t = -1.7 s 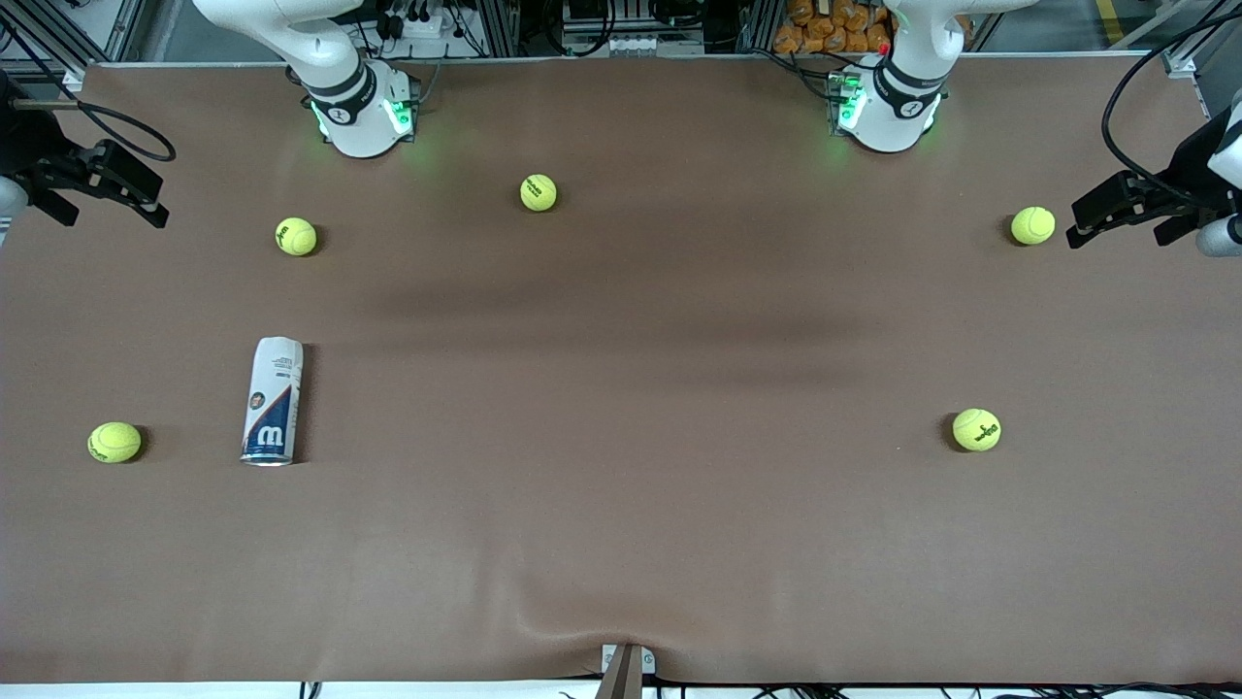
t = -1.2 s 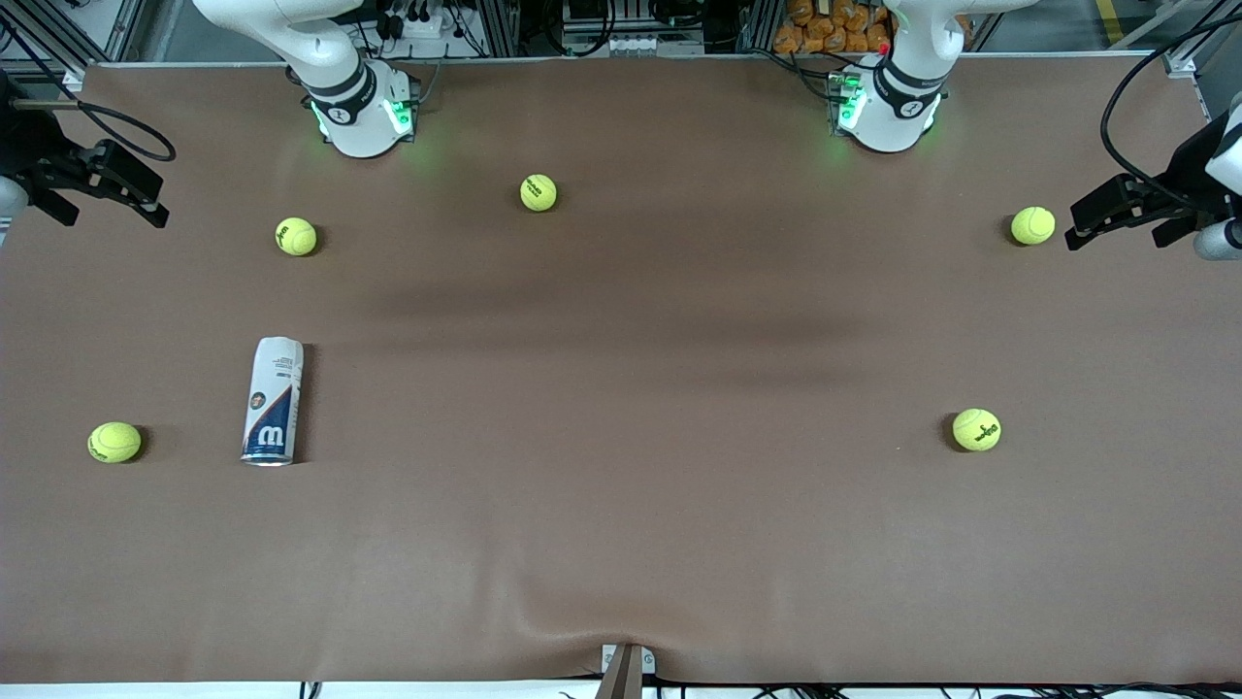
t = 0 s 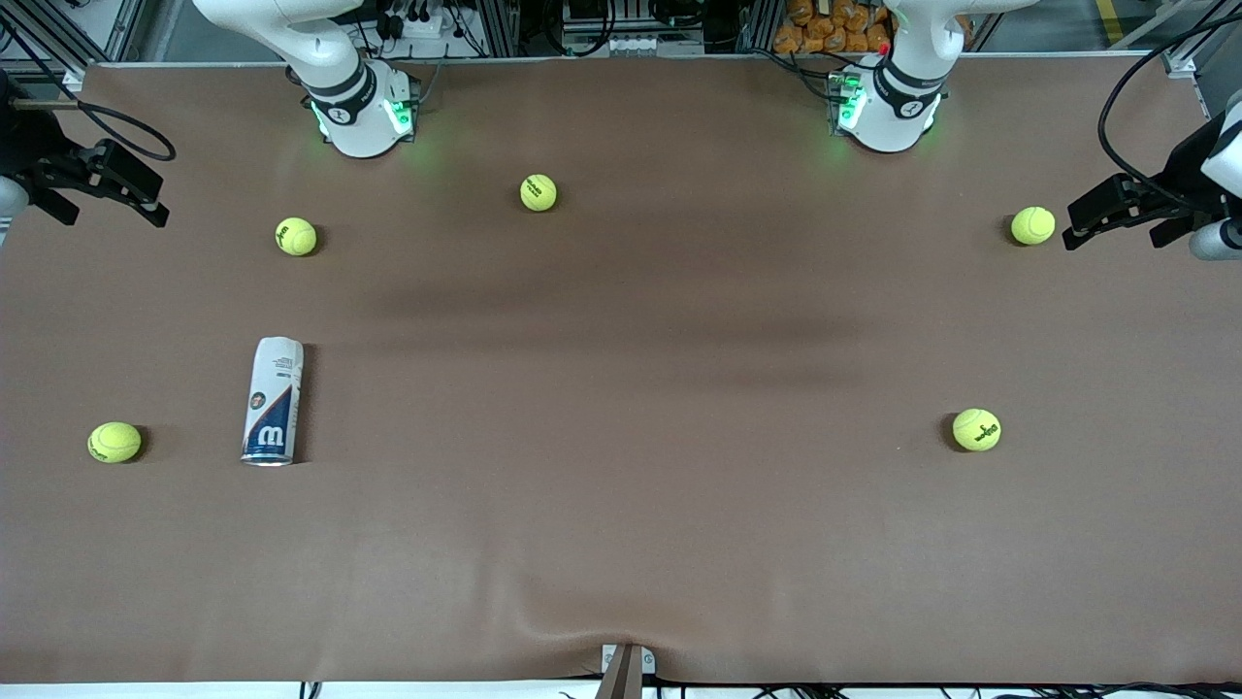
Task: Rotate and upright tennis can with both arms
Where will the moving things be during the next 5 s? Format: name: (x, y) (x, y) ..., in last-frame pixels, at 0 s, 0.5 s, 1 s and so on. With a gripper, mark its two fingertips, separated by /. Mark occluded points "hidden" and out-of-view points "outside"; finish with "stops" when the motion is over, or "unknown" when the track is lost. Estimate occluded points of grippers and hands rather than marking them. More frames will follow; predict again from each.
white and blue tennis ball can: (274, 400) (274, 400) (274, 400) (274, 400) (274, 400) (274, 400) (274, 400) (276, 409) (328, 440) (487, 438) (595, 407)
robot's right gripper: (78, 218)/(161, 219) (74, 227)/(155, 230) (92, 286)/(169, 287) (146, 341)/(213, 342) (184, 361)/(243, 363) (228, 382)/(282, 380) (242, 393)/(294, 391) (253, 399)/(291, 396) (290, 438)/(328, 427) (466, 446)/(496, 422) (585, 422)/(594, 395)

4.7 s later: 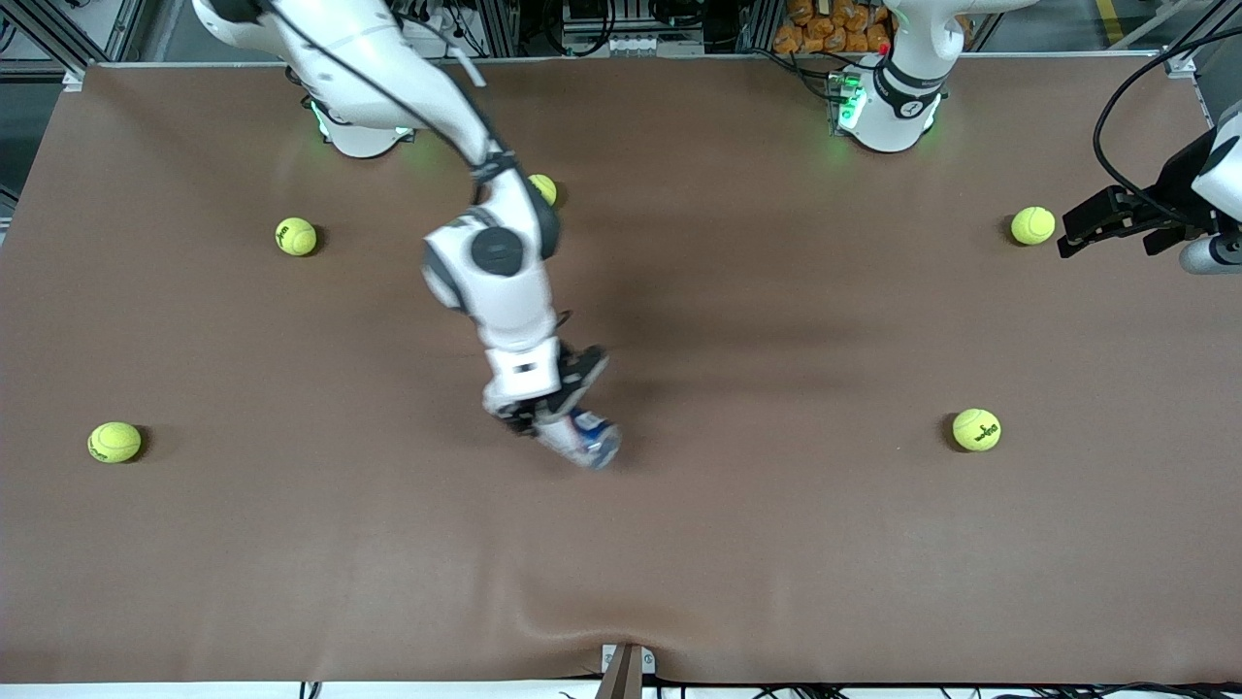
white and blue tennis ball can: (565, 427) (615, 393) (643, 370) (655, 363) (658, 371) (658, 364) (654, 344) stops
robot's left gripper: (1064, 251)/(1144, 248) (1064, 251)/(1143, 248) (1062, 253)/(1141, 249) (1055, 257)/(1132, 254) (1038, 263)/(1112, 262) (1001, 277)/(1062, 278) (978, 302)/(1021, 300) (948, 313)/(978, 307) (933, 318)/(957, 309) (883, 333)/(901, 321) (824, 346)/(841, 337)
robot's right gripper: (536, 434)/(557, 407) (609, 411)/(612, 384) (639, 391)/(636, 364) (652, 378)/(645, 345) (653, 382)/(646, 345) (630, 386)/(629, 346) (440, 395)/(479, 344) (240, 386)/(313, 341) (81, 320)/(175, 300) (31, 273)/(115, 267) (24, 223)/(106, 226)

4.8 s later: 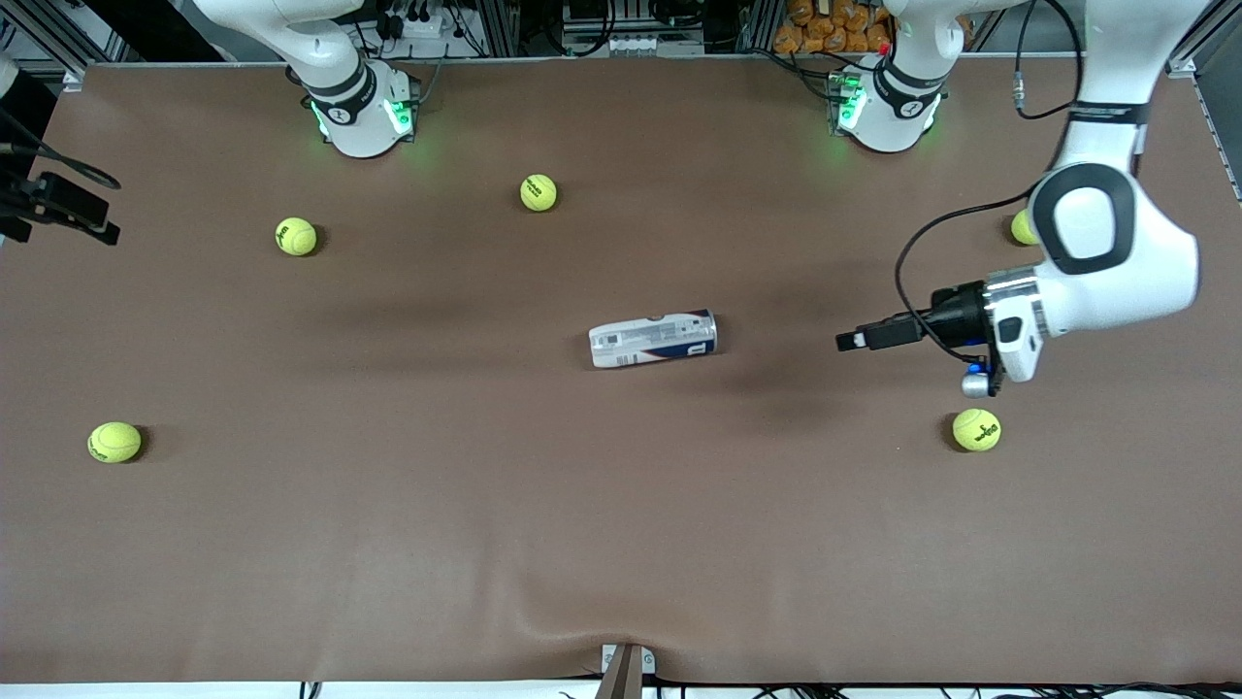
white and blue tennis ball can: (652, 338) (651, 331) (650, 326) (650, 326) (650, 326) (649, 327) (647, 330) (645, 333) (640, 331) (634, 322) (633, 305)
robot's left gripper: (839, 345)/(858, 334) (804, 339)/(818, 330) (764, 331)/(778, 325) (742, 331)/(753, 326) (717, 323)/(727, 318) (698, 316)/(707, 310) (689, 324)/(695, 322) (687, 330)/(687, 329) (681, 338)/(682, 338) (667, 324)/(668, 323) (644, 306)/(645, 305)
robot's right gripper: (32, 235)/(113, 238) (17, 209)/(100, 212) stops

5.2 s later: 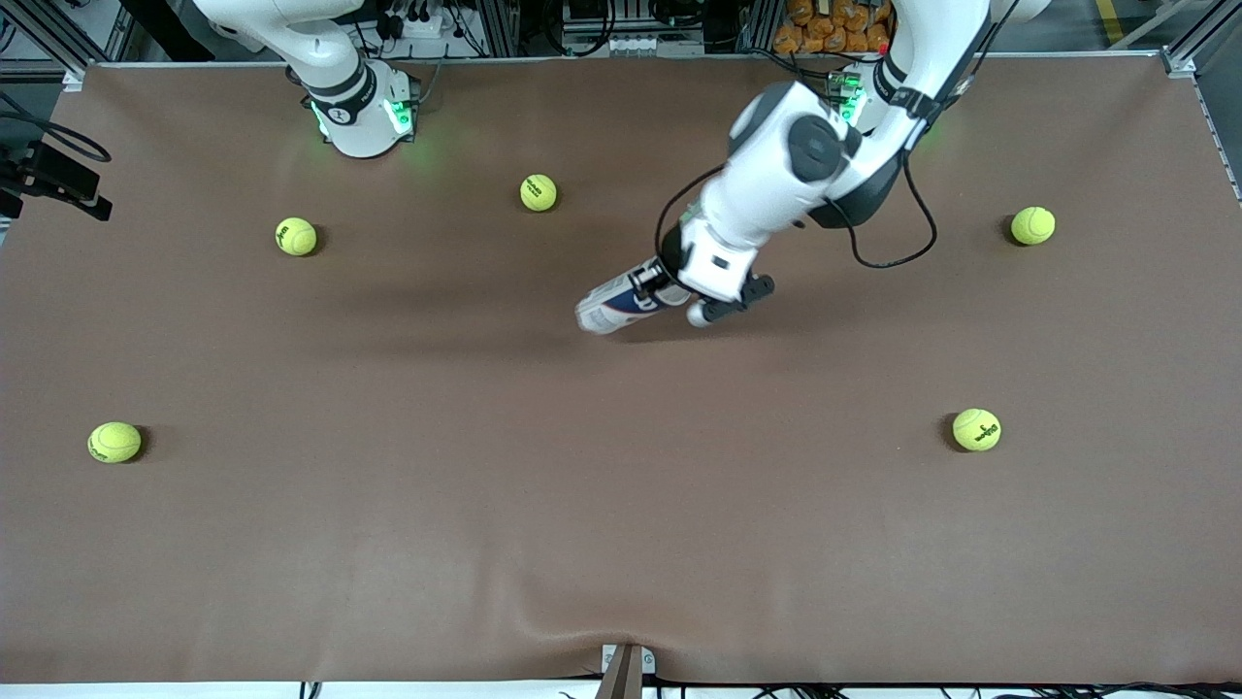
robot's left gripper: (637, 295)/(639, 294) (646, 273)/(648, 272) (630, 283)/(632, 282) (625, 291)/(628, 290) (625, 295)/(628, 294) (624, 296)/(626, 295) (614, 304)/(638, 291) (594, 306)/(645, 279) (653, 320)/(710, 292) (774, 358)/(841, 336) (901, 374)/(977, 364)

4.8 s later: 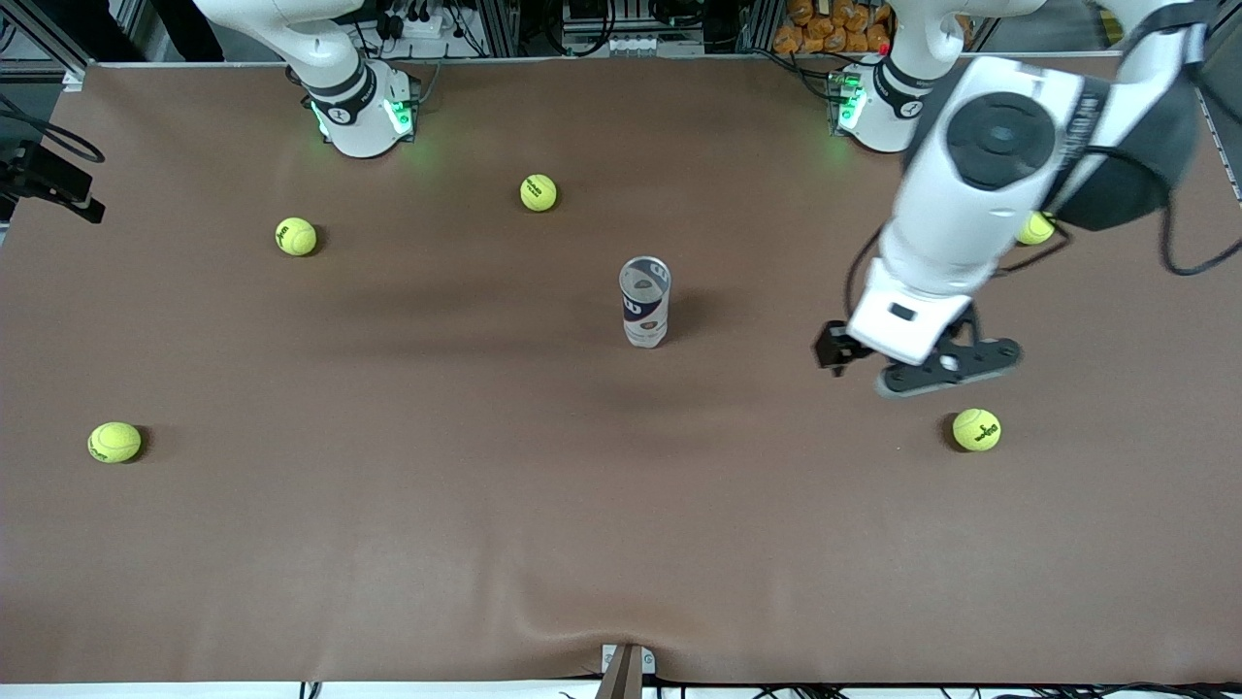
robot's left gripper: (836, 369)/(908, 353) (956, 365)/(1032, 356) (965, 343)/(1041, 334) (981, 346)/(1058, 339) (1041, 320)/(1122, 316) (1040, 254)/(1123, 251) (1065, 261)/(1149, 256) (1083, 264)/(1168, 260) (1118, 265)/(1200, 257) stops

